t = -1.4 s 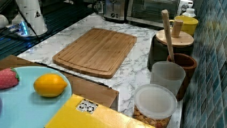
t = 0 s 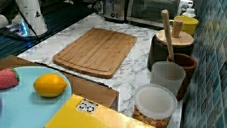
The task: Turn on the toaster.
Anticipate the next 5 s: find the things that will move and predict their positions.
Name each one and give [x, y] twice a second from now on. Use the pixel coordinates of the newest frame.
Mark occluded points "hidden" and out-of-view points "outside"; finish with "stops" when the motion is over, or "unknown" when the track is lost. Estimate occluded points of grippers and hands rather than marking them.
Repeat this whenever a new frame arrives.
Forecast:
toaster lever: [112, 1] [112, 1] [112, 1] [112, 1] [112, 1] [112, 1] [112, 1] [112, 1] [112, 4] [112, 7] [112, 10]

